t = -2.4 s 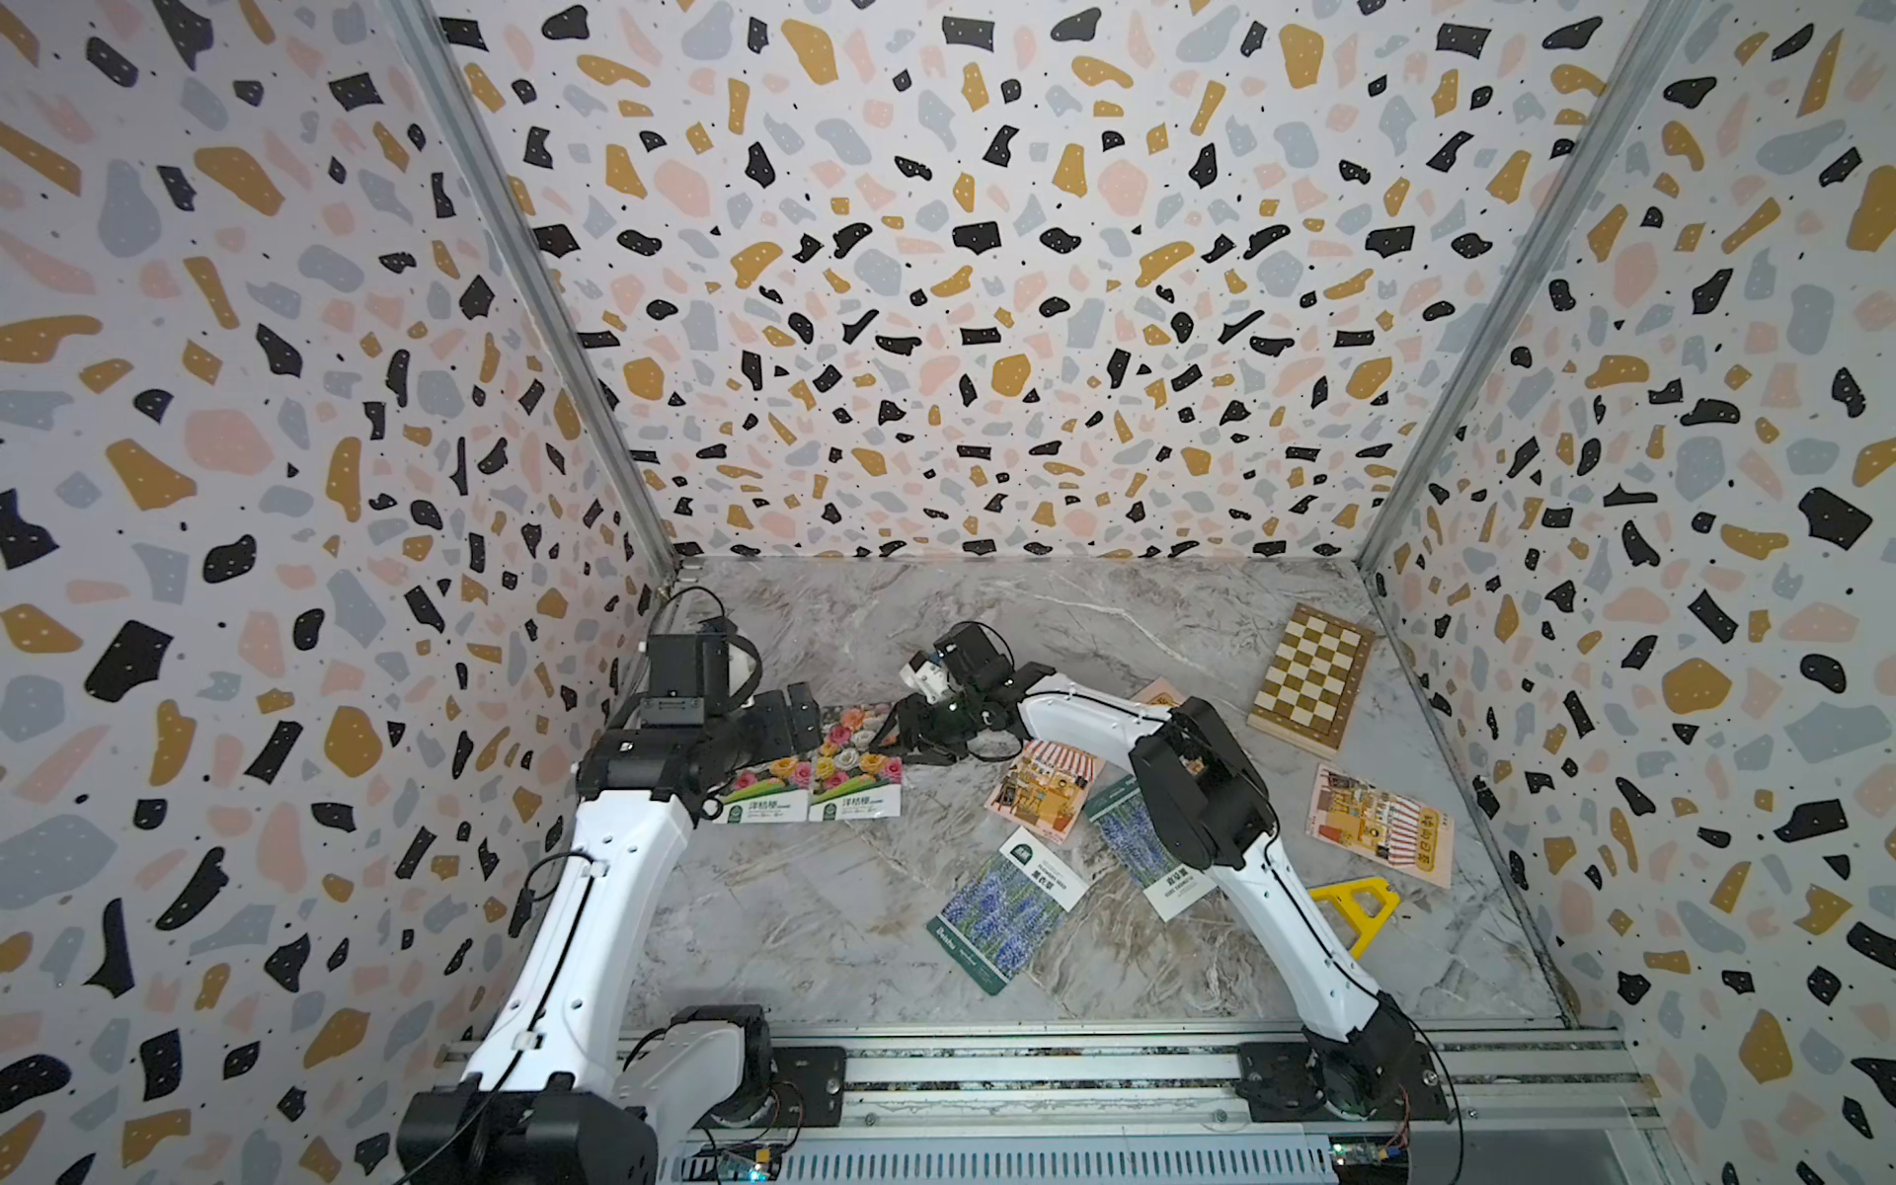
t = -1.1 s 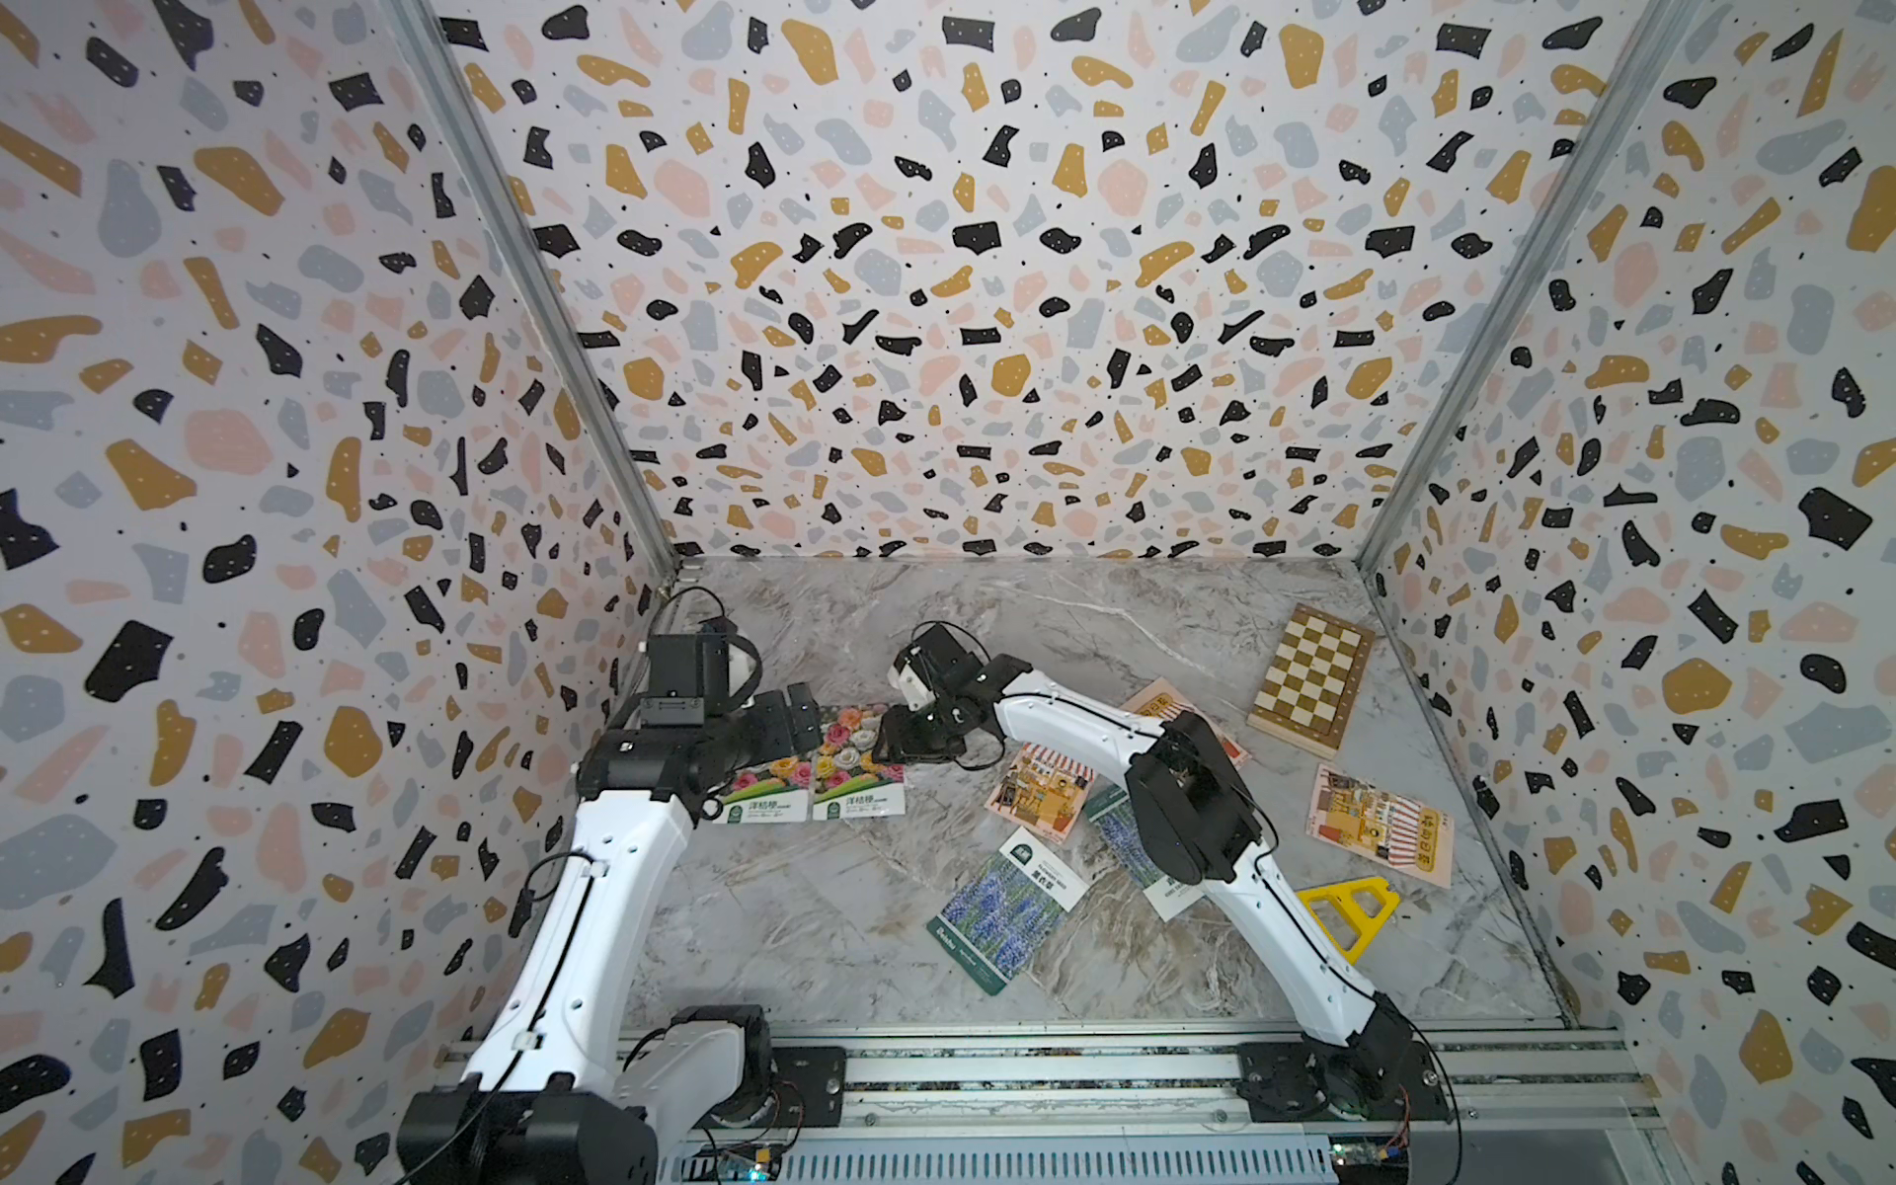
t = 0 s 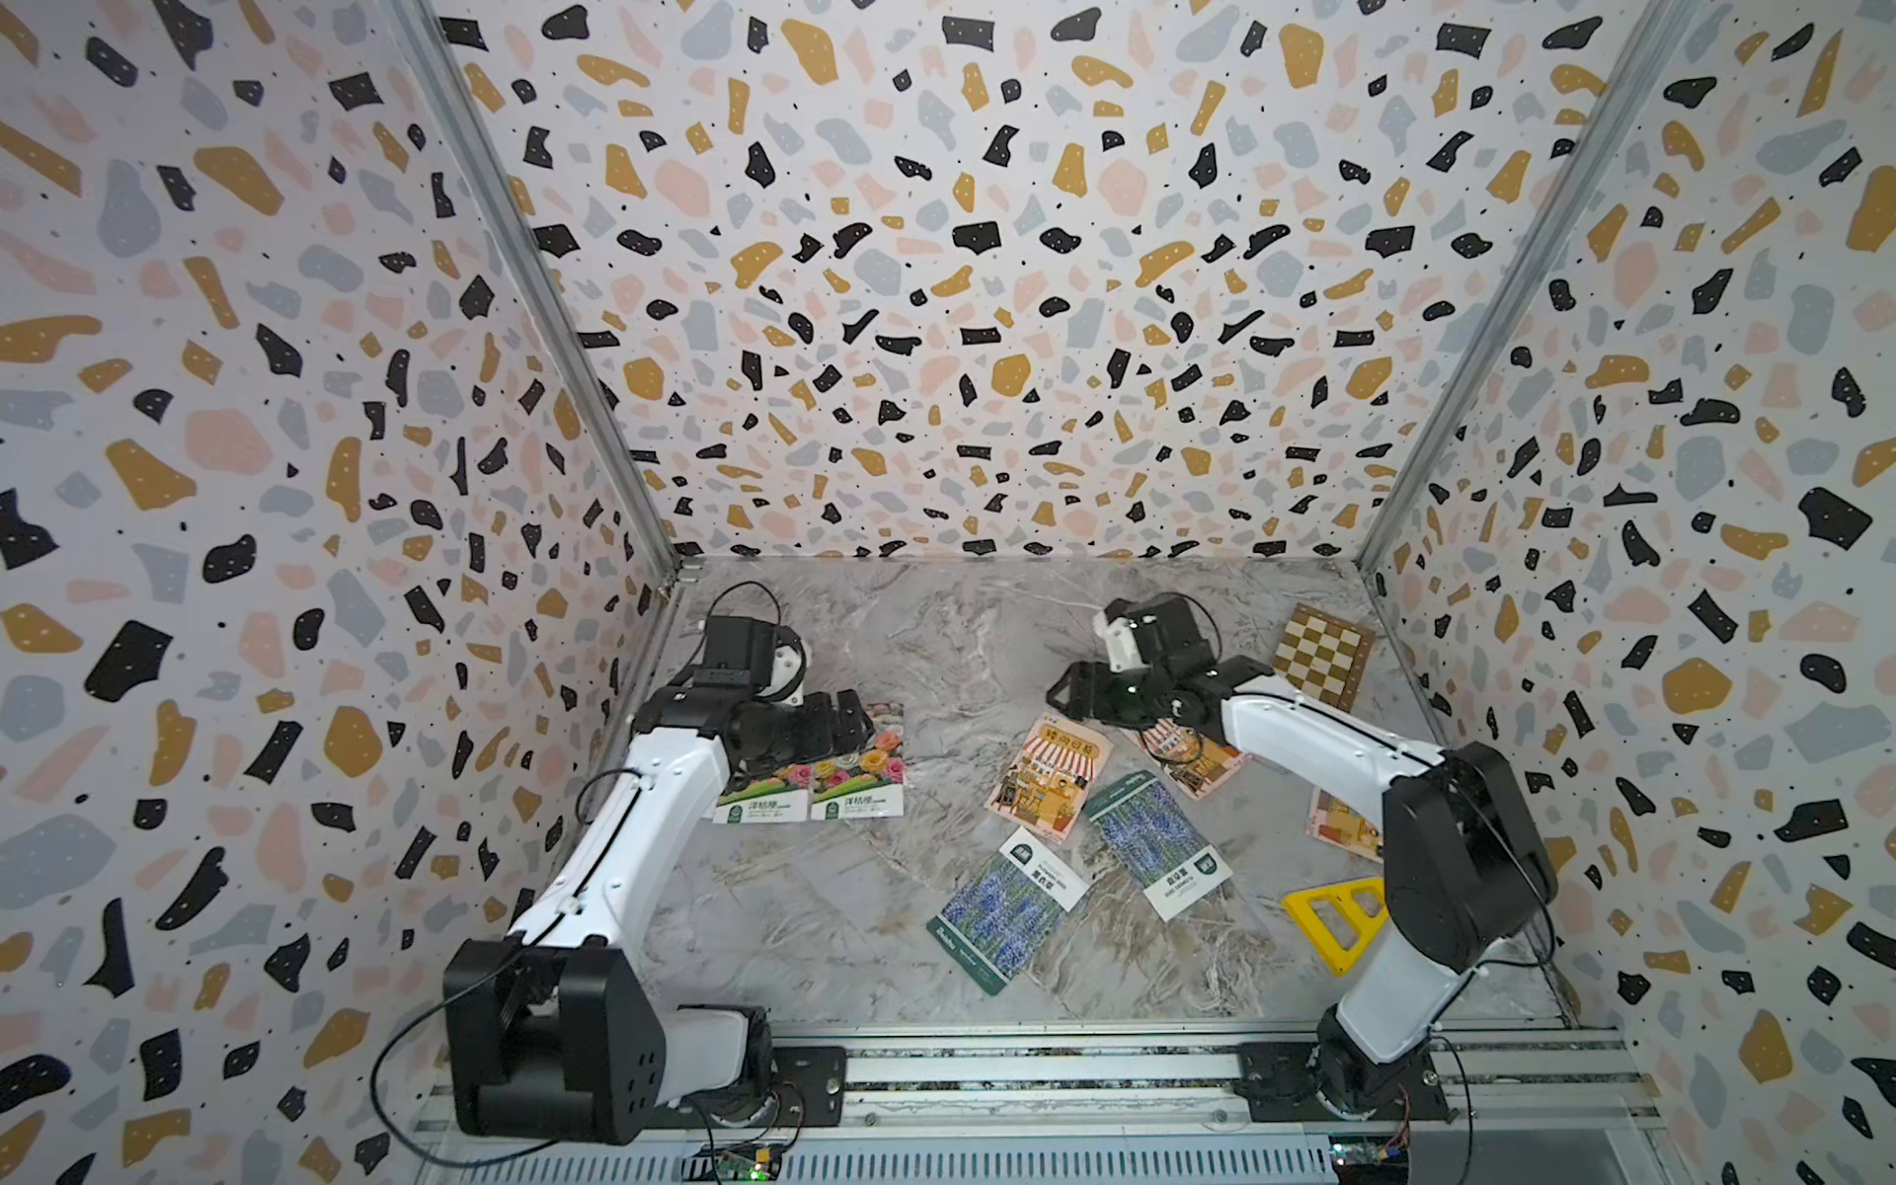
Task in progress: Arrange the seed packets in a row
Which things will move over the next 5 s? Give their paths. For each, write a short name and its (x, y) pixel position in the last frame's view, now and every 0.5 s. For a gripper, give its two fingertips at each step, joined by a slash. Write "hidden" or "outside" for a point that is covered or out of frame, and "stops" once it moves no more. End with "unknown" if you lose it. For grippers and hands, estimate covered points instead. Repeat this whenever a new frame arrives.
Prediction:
orange striped seed packet: (1049, 776) (1049, 776) (1049, 776) (1051, 774) (1050, 769) (1049, 762) (1017, 735) (953, 750) (924, 763) (928, 755) (942, 758)
robot's left gripper: (802, 748)/(872, 729) (932, 764)/(985, 749) (1005, 775)/(1027, 769) (1019, 793)/(1029, 790) (1017, 799)/(1024, 797) (1015, 798)/(1027, 793) (882, 713)/(940, 687) (777, 731)/(851, 707) (771, 740)/(847, 720) stops
robot's right gripper: (1044, 699)/(1085, 706) (1107, 754)/(1136, 768) (1093, 757)/(1113, 768) (1092, 760)/(1108, 771) (1074, 766)/(1087, 775) (1070, 766)/(1070, 766) (1057, 722)/(1057, 722) (953, 756)/(953, 756) (944, 756)/(944, 756) (945, 742)/(945, 742) (951, 738)/(975, 756)

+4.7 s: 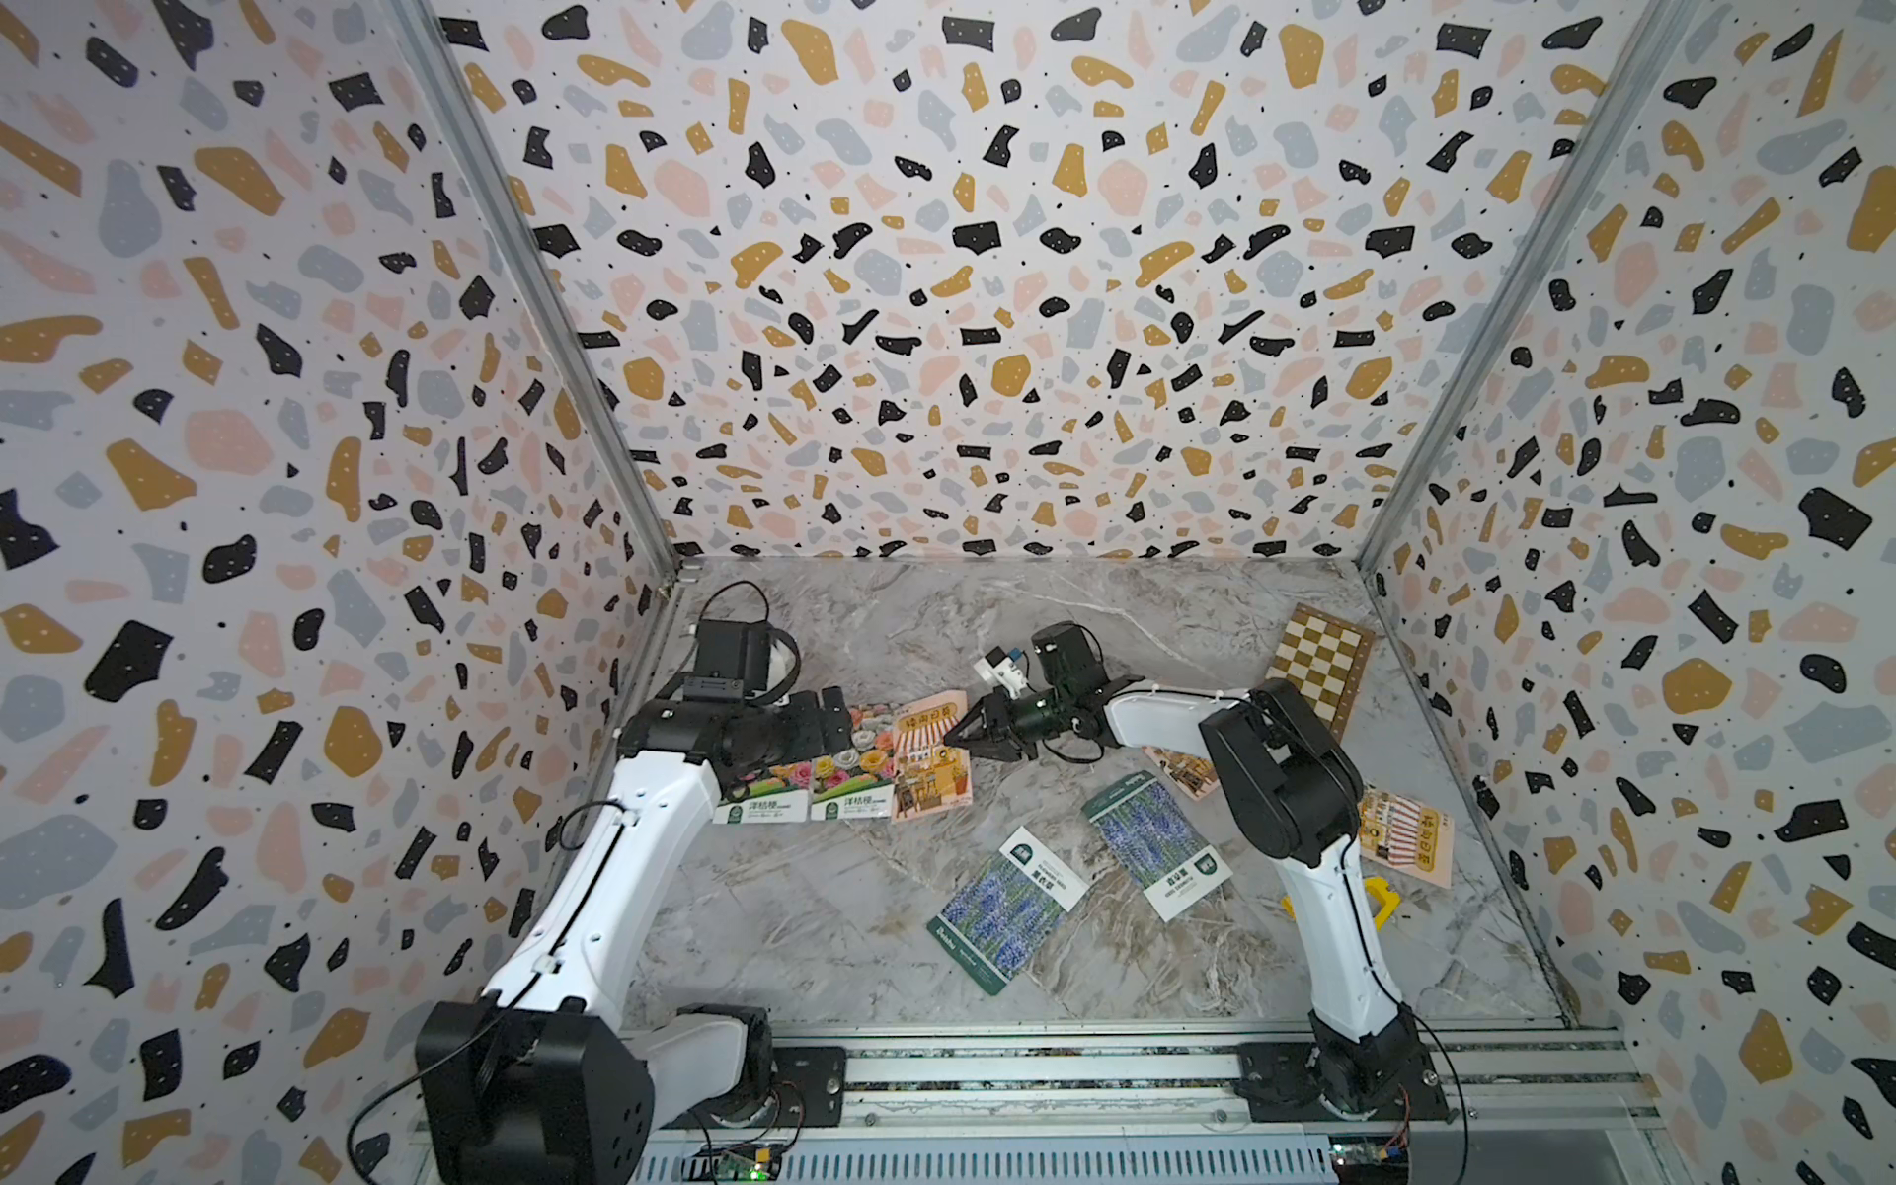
orange striped seed packet: (1179, 738) (1179, 738) (1179, 738) (1179, 738) (1179, 738) (1179, 738) (1164, 741) (1140, 746) (1115, 750) (1101, 744) (1099, 733)
robot's left gripper: (772, 742)/(848, 722) (773, 742)/(848, 722) (775, 742)/(850, 722) (778, 742)/(852, 722) (804, 746)/(873, 723) (860, 732)/(921, 705) (991, 744)/(1044, 714) (1033, 763)/(1071, 735) (1043, 771)/(1067, 751) (1073, 747)/(1088, 732) (1091, 741)/(1097, 734)
robot's right gripper: (944, 739)/(954, 748) (953, 741)/(978, 757) (939, 755)/(969, 759) (942, 761)/(989, 754) (1046, 751)/(1091, 754) (1117, 772)/(1161, 781) (1174, 721)/(1216, 737) (1153, 726)/(1192, 742) (1111, 736)/(1142, 755) (1100, 736)/(1125, 756) (1103, 736)/(1123, 755)

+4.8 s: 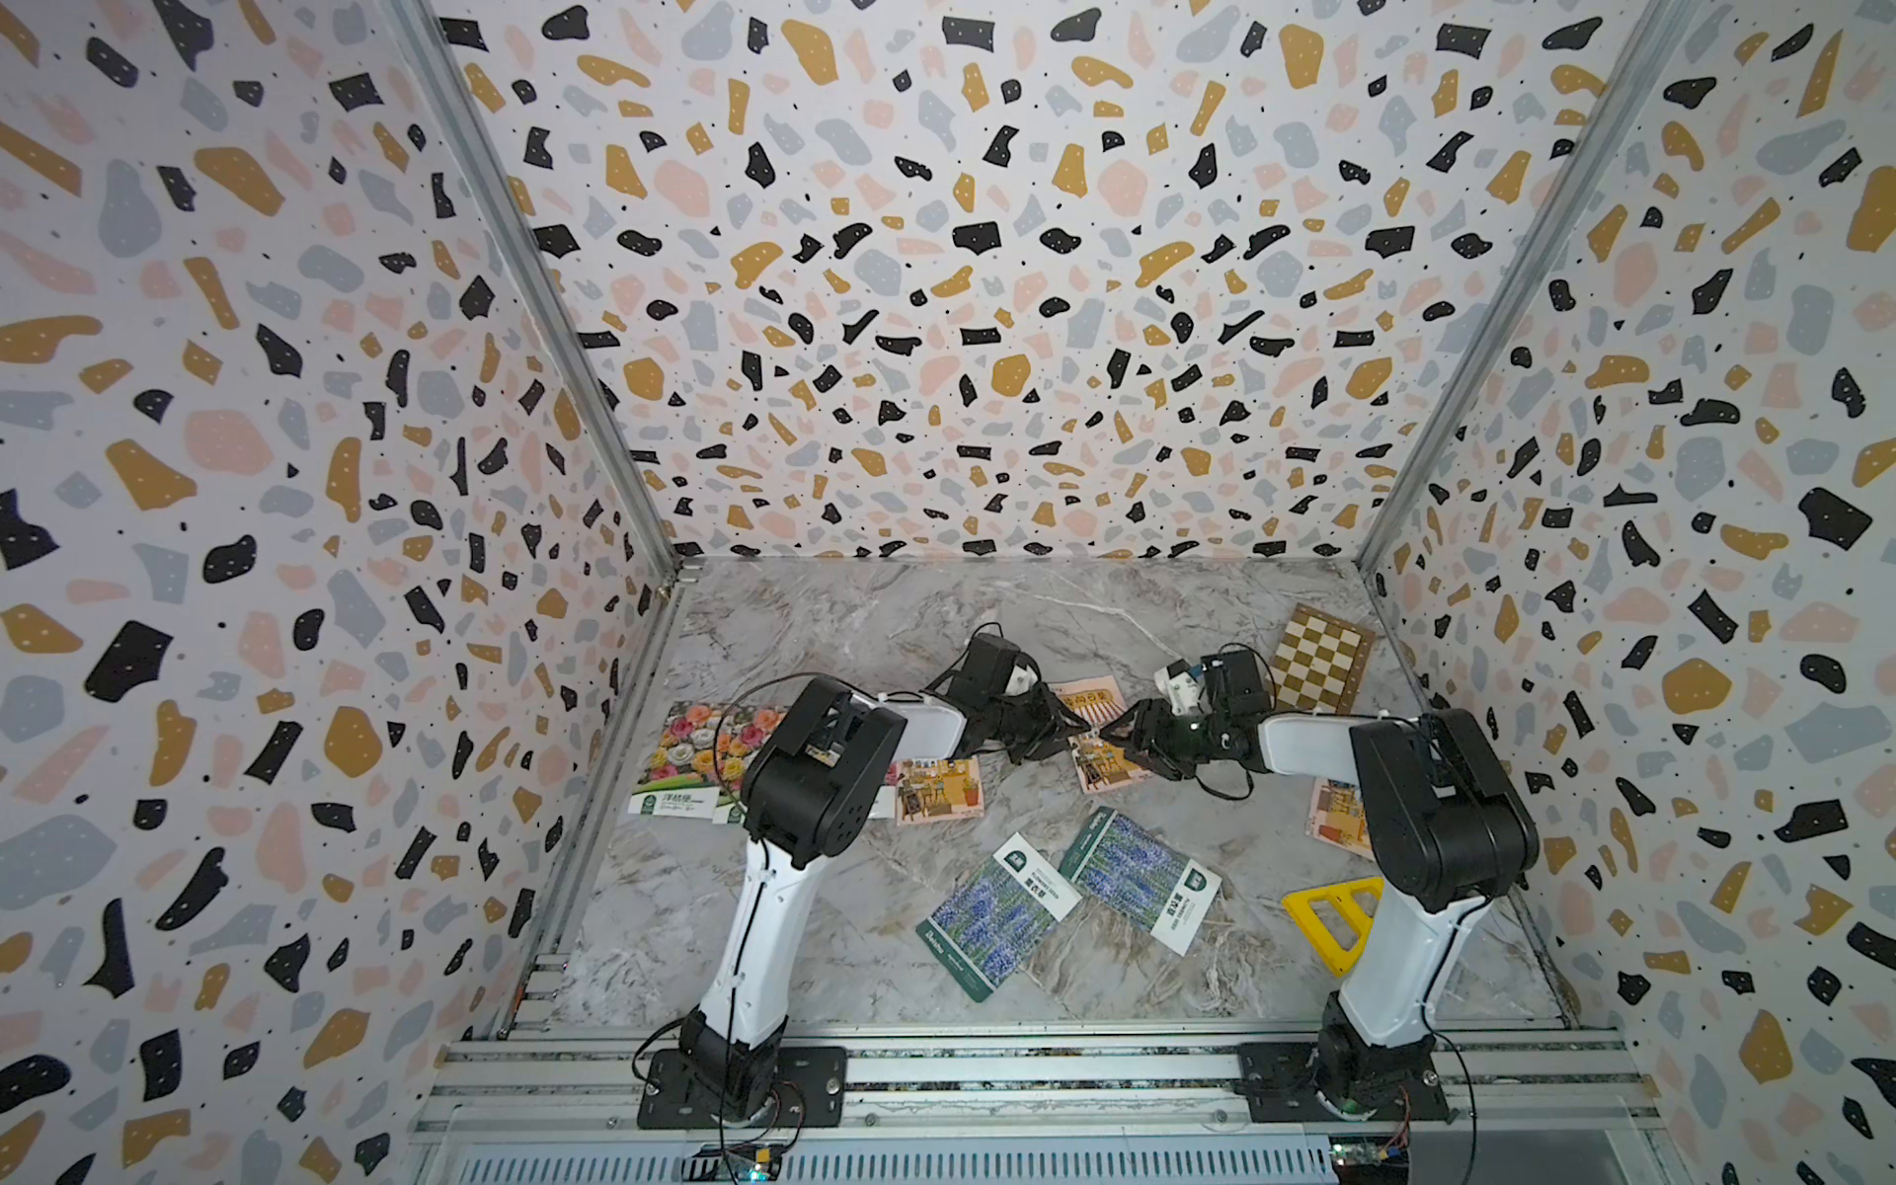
orange striped seed packet: (1099, 735) (1099, 730) (1078, 706) (1046, 694) (1035, 701) (1034, 713) (1009, 740) (1004, 742) stops
robot's left gripper: (1084, 741)/(1094, 730) (1092, 744)/(1093, 743) (1059, 699)/(1059, 698) (1024, 704)/(1025, 704) (1024, 704)/(1025, 704) (1003, 726)/(1021, 713) (860, 745)/(920, 713) stops
robot's right gripper: (1101, 736)/(1123, 755) (1109, 736)/(1130, 754) (1110, 714)/(1137, 731) (1112, 680)/(1135, 693) (1060, 694)/(1072, 700) (1066, 693)/(1066, 693) (1025, 719)/(1025, 719) (1031, 731)/(1031, 731) (1034, 729)/(1047, 737) (1076, 709)/(1112, 720) (1286, 732)/(1327, 765)

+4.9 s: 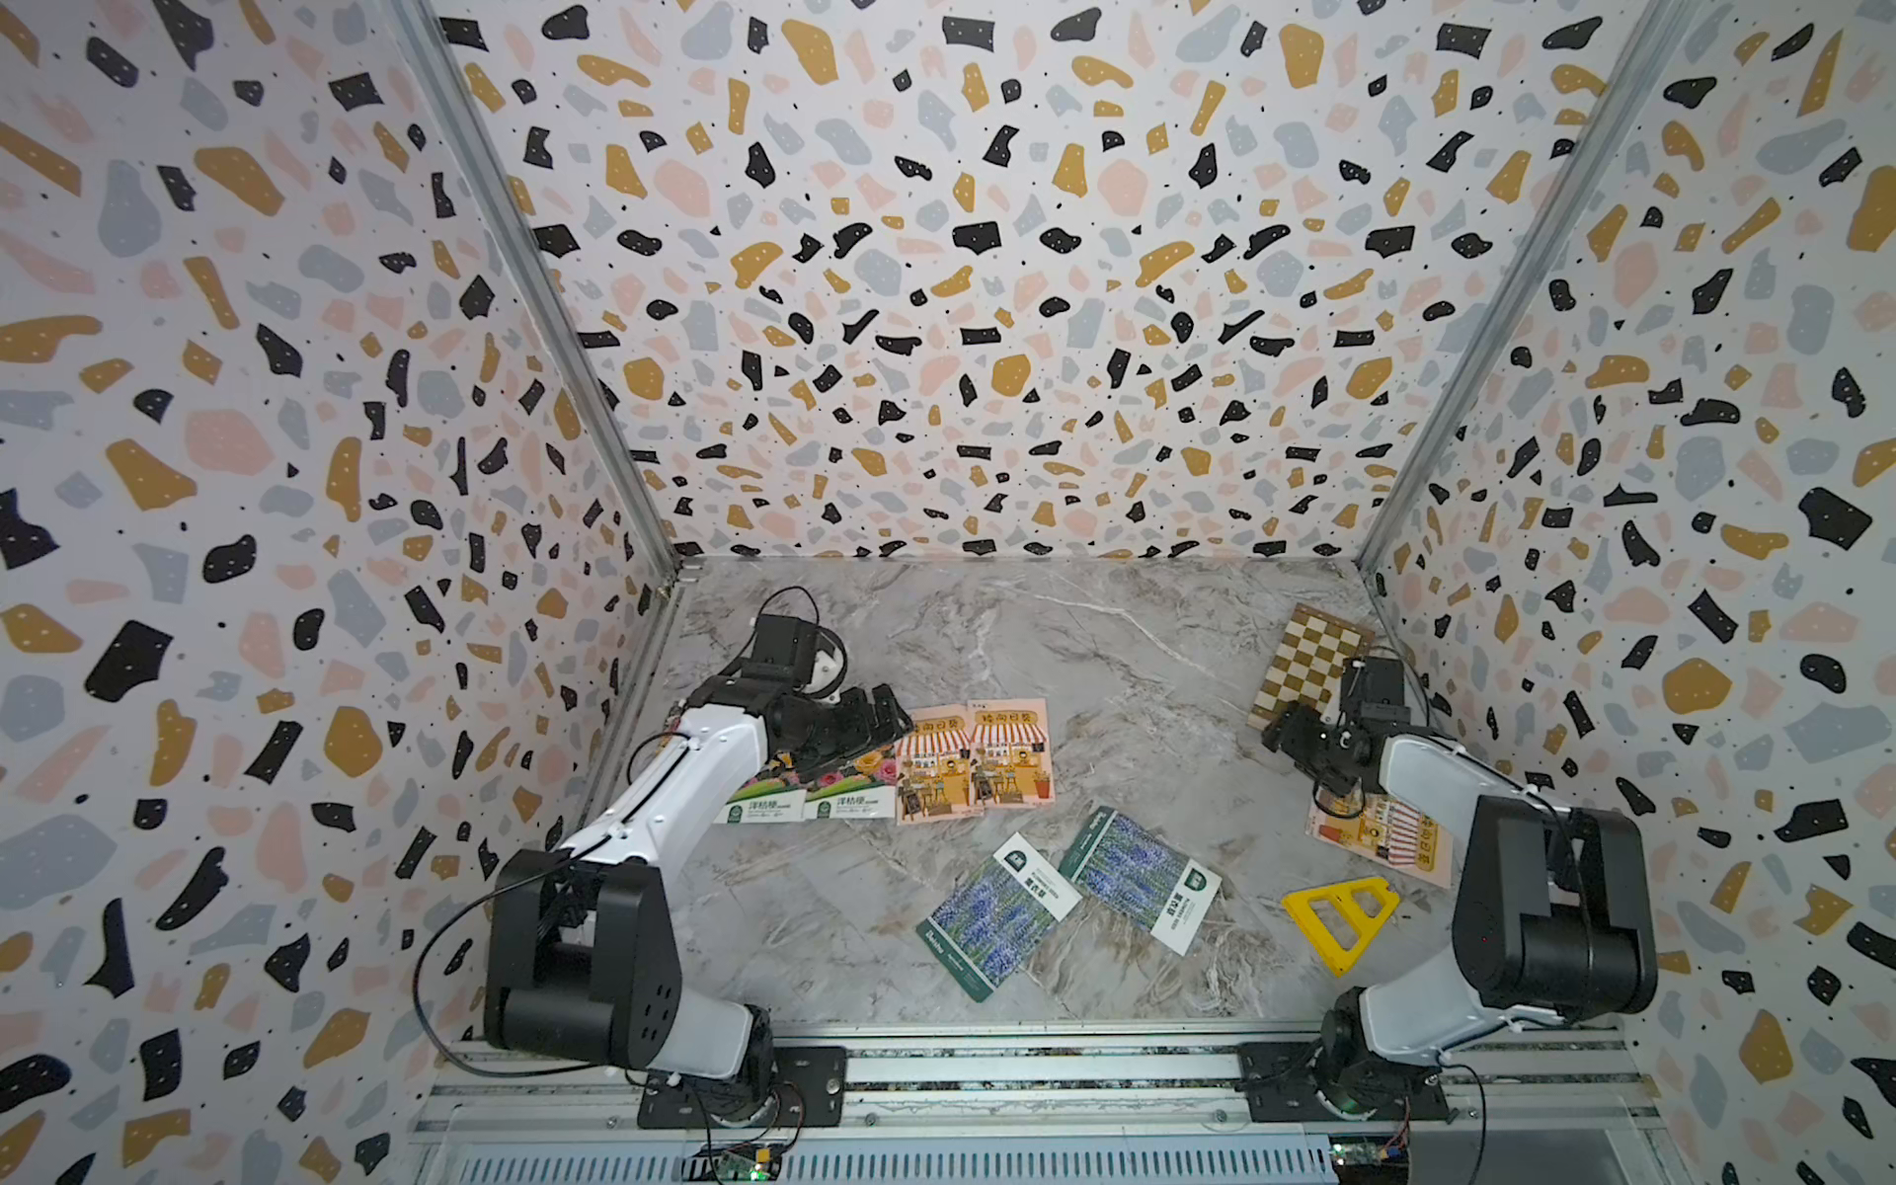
orange striped seed packet: (1380, 827) (1383, 831) (1382, 832) (1380, 833) (1367, 824) (1299, 805) (1209, 793) (1206, 791) (1206, 791) (1203, 790) (1191, 785)
robot's left gripper: (849, 756)/(910, 726) (857, 751)/(917, 722) (858, 753)/(917, 723) (858, 752)/(918, 722) (862, 757)/(920, 727) (885, 764)/(943, 734) (1012, 768)/(1060, 756) (1086, 796)/(1116, 787) (1097, 801)/(1118, 794) (1101, 796)/(1126, 787) (1127, 774)/(1153, 763)
robot's right gripper: (1263, 732)/(1305, 761) (1329, 741)/(1365, 781) (1297, 746)/(1334, 784) (1201, 736)/(1235, 765) (1314, 770)/(1356, 815) (1245, 749)/(1285, 786) (1181, 747)/(1216, 773) (1246, 767)/(1271, 789) (1255, 771)/(1269, 782) (1239, 776)/(1255, 788) (1226, 764)/(1240, 776)

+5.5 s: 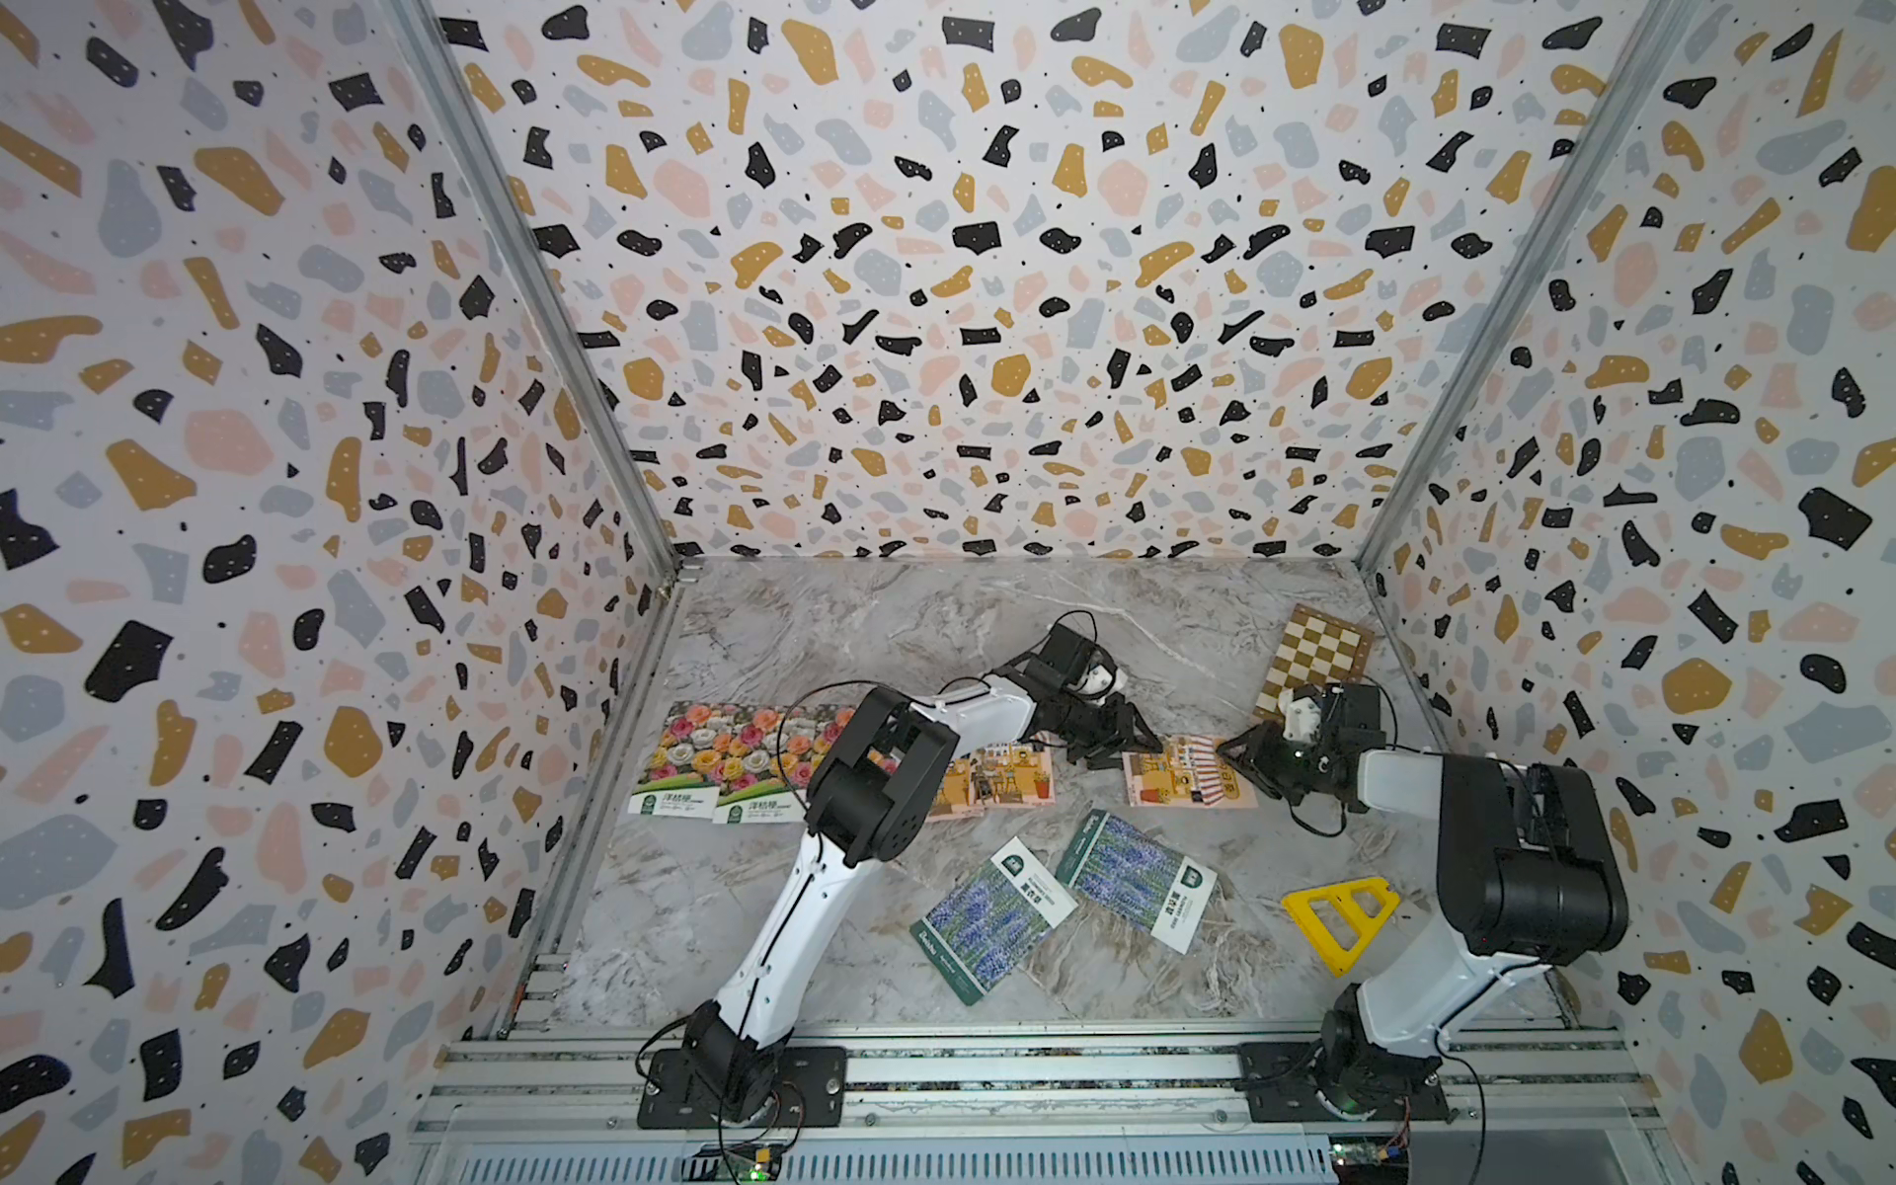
orange striped seed packet: (1191, 770) (1179, 764) (1145, 705) (1112, 646) (1101, 641) (1093, 652) (1093, 709) (1081, 738) (1074, 751) stops
robot's left gripper: (1146, 764)/(1167, 753) (1139, 751)/(1140, 751) (1075, 645)/(1076, 644) (1070, 638)/(1071, 637) (1066, 646)/(1067, 645) (957, 697)/(1001, 662) (884, 736)/(947, 713) (886, 745)/(950, 727) (897, 752)/(957, 733) (999, 771)/(1036, 758) (1023, 775)/(1054, 762)
robot's right gripper: (1219, 752)/(1232, 765) (1212, 732)/(1233, 756) (1136, 667)/(1148, 697) (1137, 641)/(1138, 657) (1129, 639)/(1129, 640) (1116, 649)/(1116, 650) (1110, 704)/(1110, 704) (1101, 724)/(1102, 724) (1098, 717)/(1113, 723) (1109, 731)/(1133, 737) (1097, 748)/(1121, 753)

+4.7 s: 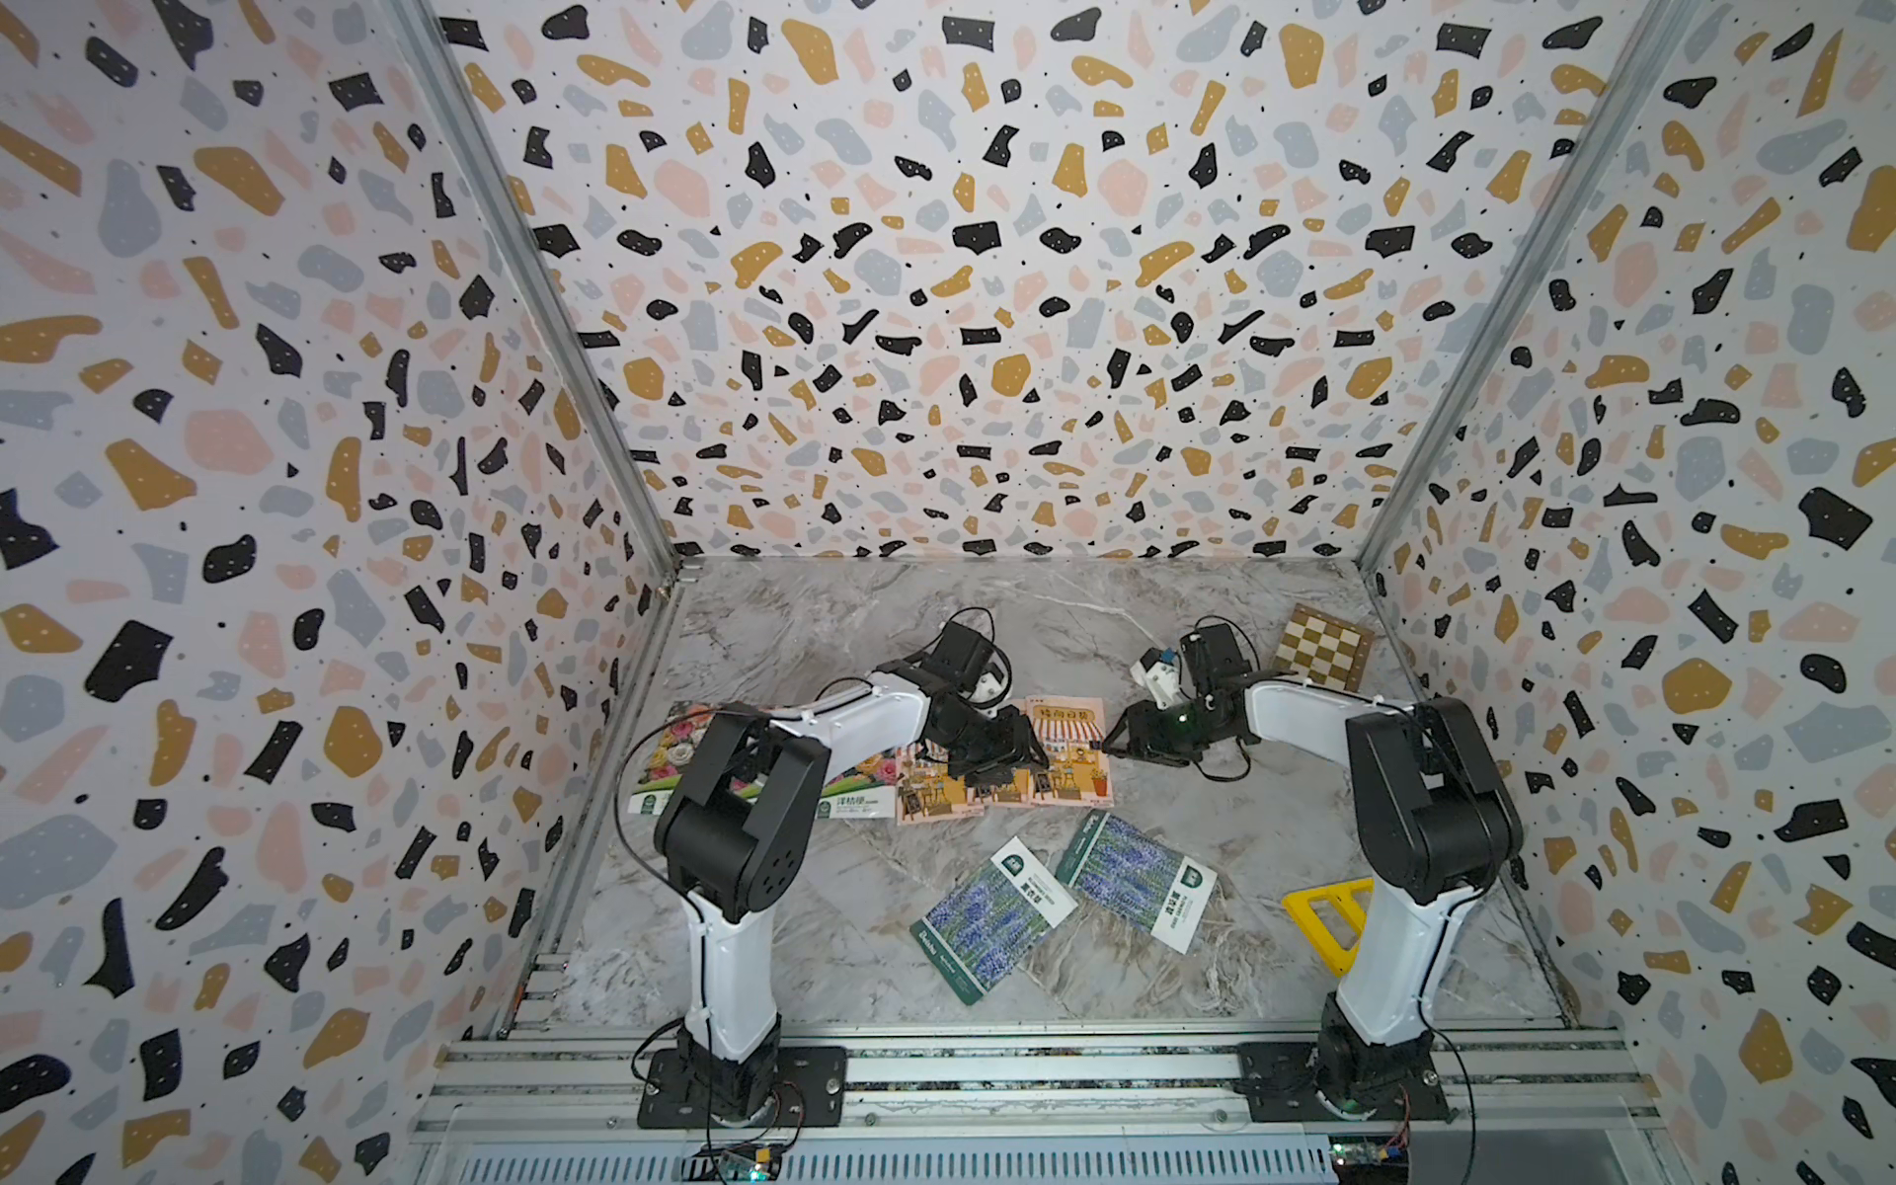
robot's left gripper: (1015, 777)/(1048, 764) (1028, 774)/(1056, 762) (1046, 765)/(1066, 755) (1055, 768)/(1078, 757) (970, 773)/(1018, 761) (905, 867)/(960, 853) (895, 872)/(954, 859) (906, 889)/(953, 880) (914, 898)/(949, 891) (926, 905)/(947, 901) (942, 913)/(950, 911)
robot's right gripper: (1102, 748)/(1126, 753) (1097, 749)/(1121, 754) (1098, 749)/(1119, 754) (1109, 746)/(1127, 751) (1085, 778)/(1114, 775) (1056, 887)/(1086, 877) (1055, 936)/(1092, 931) (1035, 908)/(1070, 908) (1022, 863)/(1046, 865) (1034, 878)/(1063, 879) (1027, 898)/(1051, 901)

